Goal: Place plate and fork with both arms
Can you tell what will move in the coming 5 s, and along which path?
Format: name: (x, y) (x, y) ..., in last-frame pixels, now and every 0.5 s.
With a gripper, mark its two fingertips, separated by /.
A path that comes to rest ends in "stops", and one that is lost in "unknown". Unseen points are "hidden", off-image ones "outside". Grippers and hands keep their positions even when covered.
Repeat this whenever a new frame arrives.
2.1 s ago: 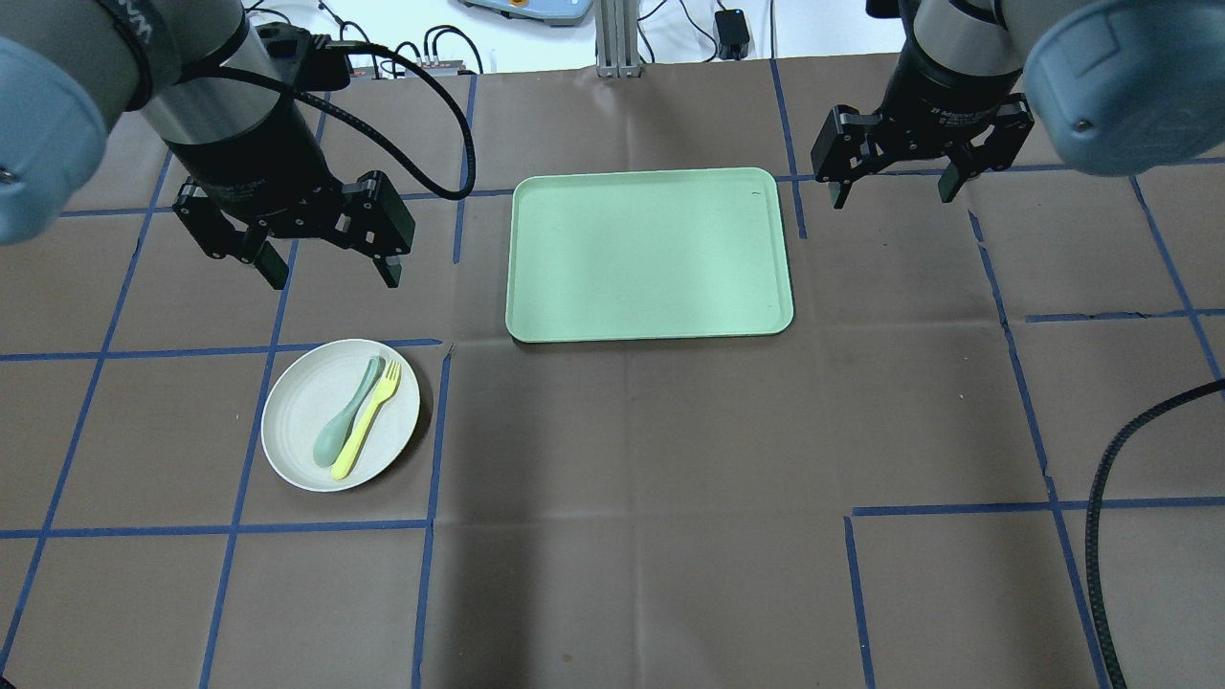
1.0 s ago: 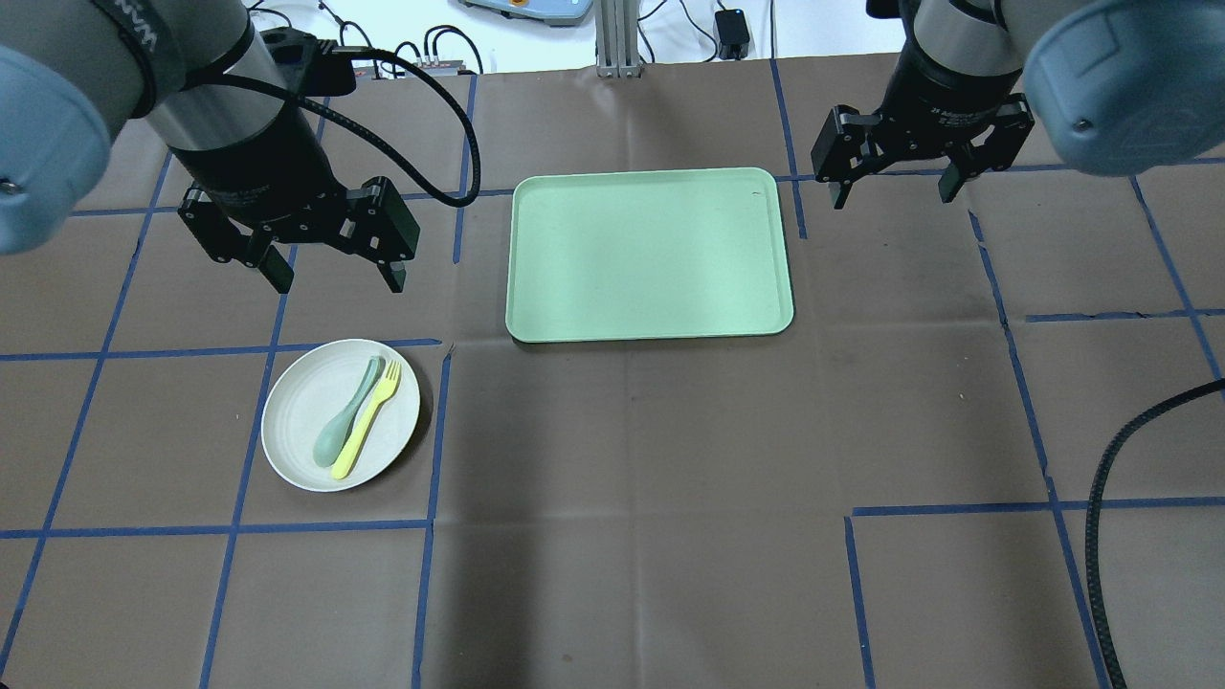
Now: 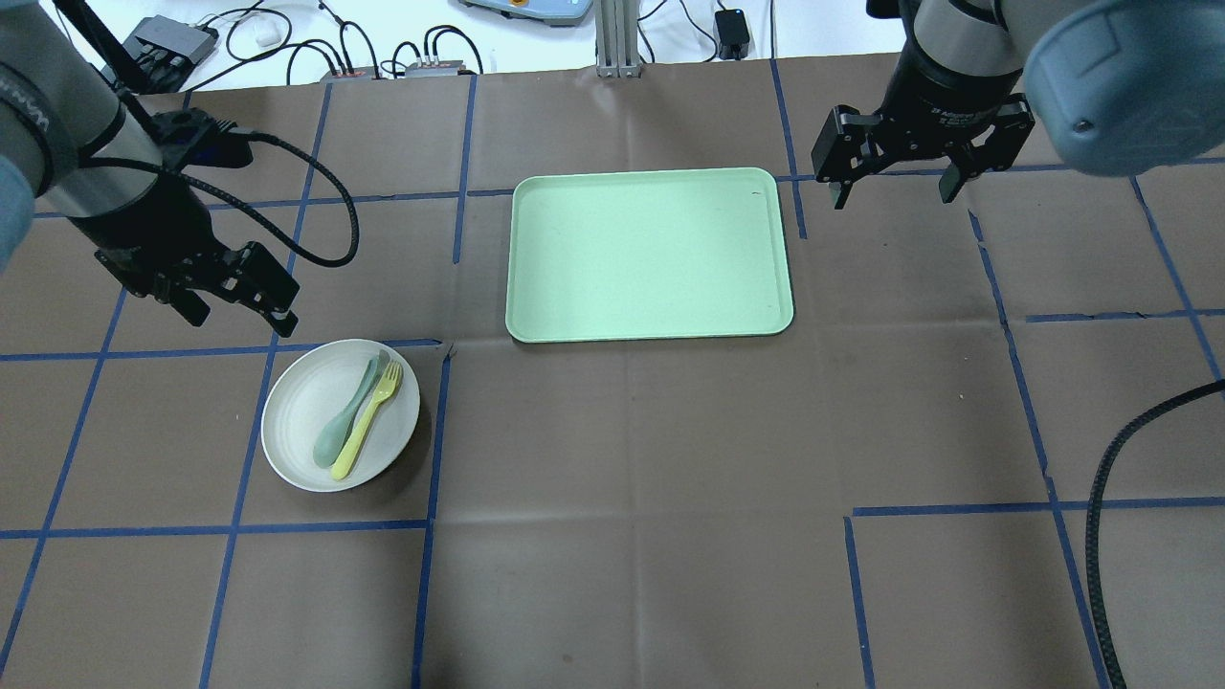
white round plate: (341, 415) (341, 415) (341, 415) (341, 415) (341, 415) (344, 416) (354, 408) (407, 367) (499, 311) (597, 257) (634, 251)
yellow plastic fork: (367, 419) (367, 419) (367, 419) (367, 419) (367, 419) (368, 424) (378, 419) (433, 376) (525, 319) (618, 262) (653, 255)
pale green spoon: (346, 415) (346, 415) (346, 415) (346, 415) (346, 415) (349, 418) (360, 412) (414, 371) (503, 316) (597, 262) (632, 255)
robot's left gripper: (209, 319)/(291, 328) (204, 358)/(271, 366) (232, 369)/(284, 377) (246, 385)/(289, 394) (262, 400)/(295, 406) (281, 405)/(283, 406) (286, 397)/(288, 397) (334, 373)/(336, 372) (427, 317)/(429, 317) (528, 265)/(530, 265) (563, 260)/(566, 260)

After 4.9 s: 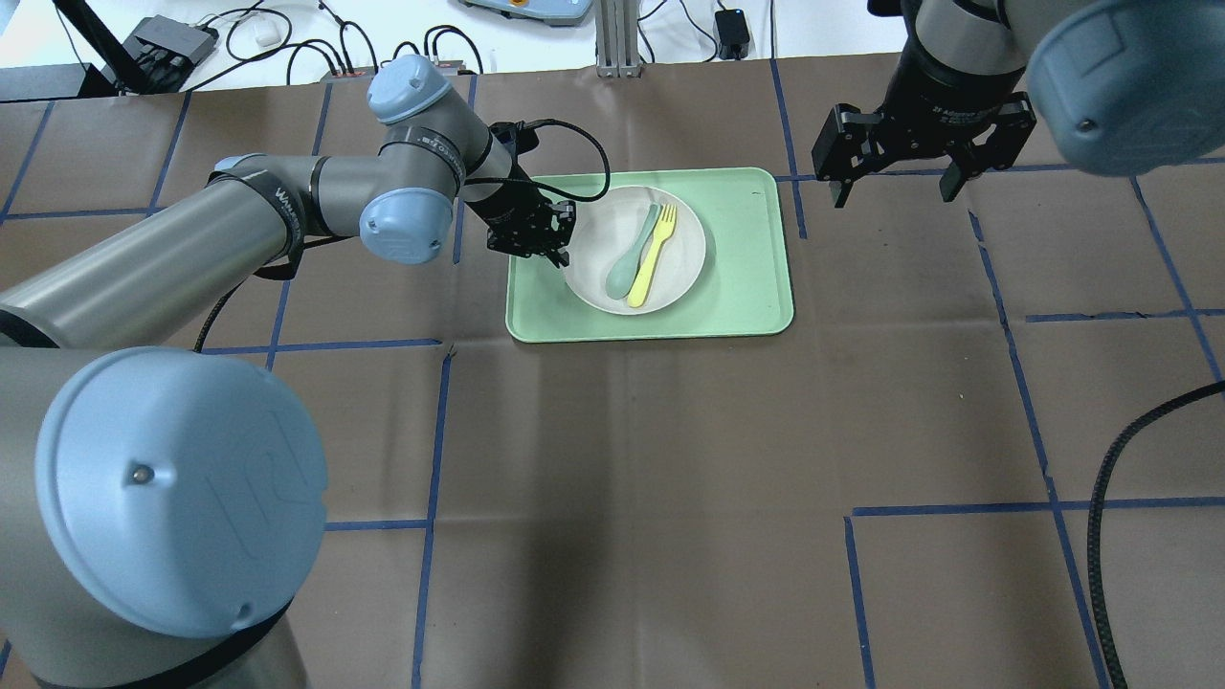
robot's left gripper: (561, 260)/(563, 259) (551, 257)/(577, 248) (466, 214)/(536, 197) (337, 178)/(432, 176) (251, 206)/(366, 210) (244, 215)/(360, 223) (240, 234)/(356, 244) (243, 265)/(358, 275) stops
robot's right gripper: (842, 198)/(941, 193) (841, 198)/(941, 193) (840, 196)/(939, 191) (809, 188)/(904, 187) (718, 191)/(803, 193) (636, 200)/(712, 205) (629, 223)/(694, 227) (642, 234)/(693, 237) (649, 240)/(685, 242) (651, 246)/(683, 248) (650, 249)/(681, 251)

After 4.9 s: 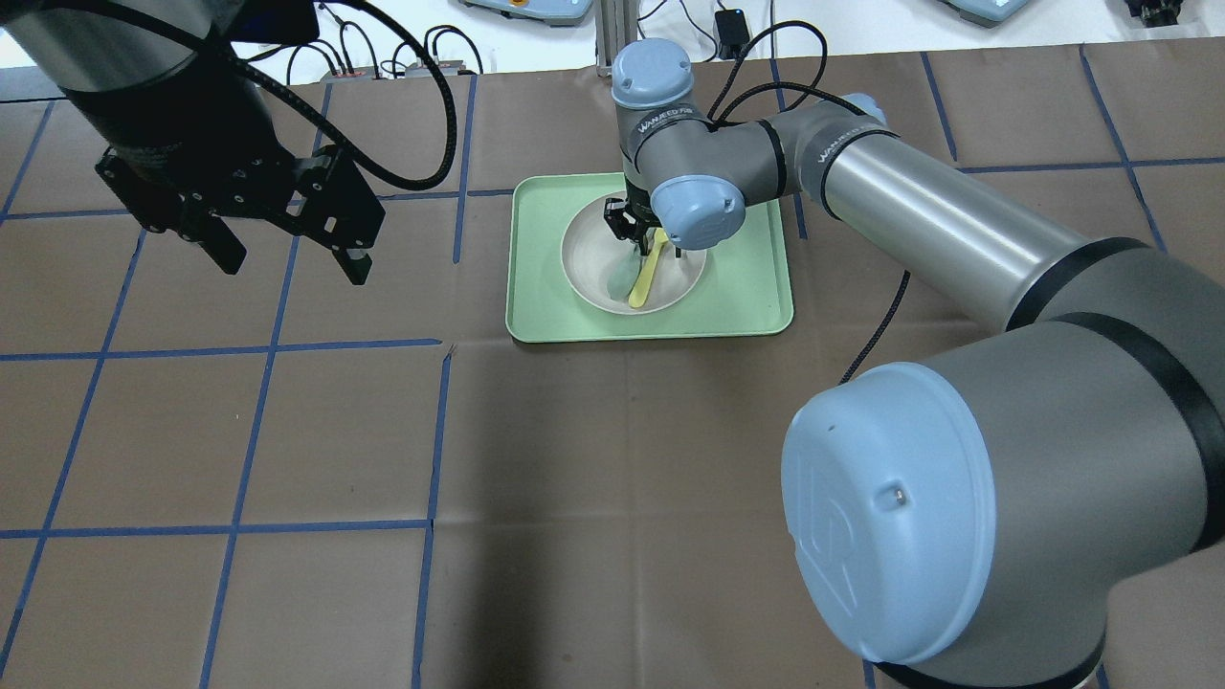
yellow plastic fork: (653, 256) (653, 256) (658, 256) (659, 248) (660, 239) (665, 229) (701, 214) (731, 222) (750, 230) (742, 240) (741, 241)
robot's right gripper: (650, 248)/(682, 249) (651, 249)/(679, 250) (657, 248)/(672, 249) (659, 245)/(668, 245) (659, 234)/(665, 234) (664, 216)/(670, 217) (700, 203)/(706, 203) (749, 211)/(755, 210) (748, 225)/(754, 224) (743, 226)/(753, 226) (734, 203)/(786, 200)

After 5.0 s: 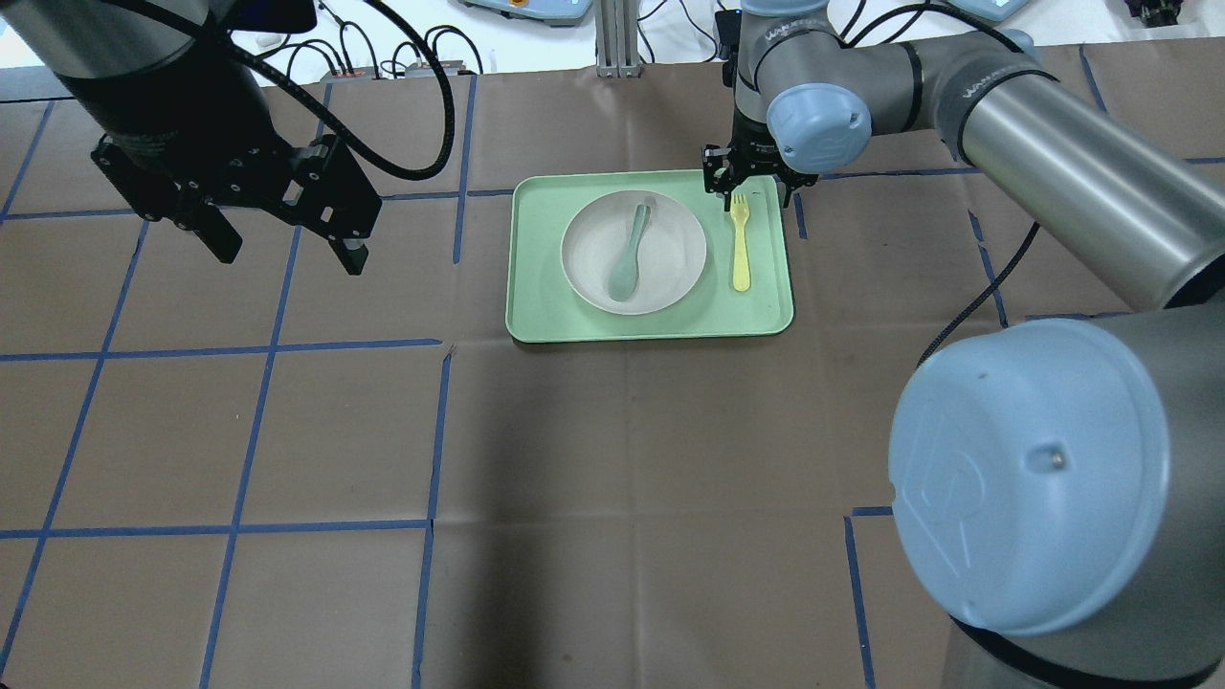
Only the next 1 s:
robot's right gripper: (734, 203)/(786, 200) (761, 178)/(838, 170) (825, 187)/(916, 179)

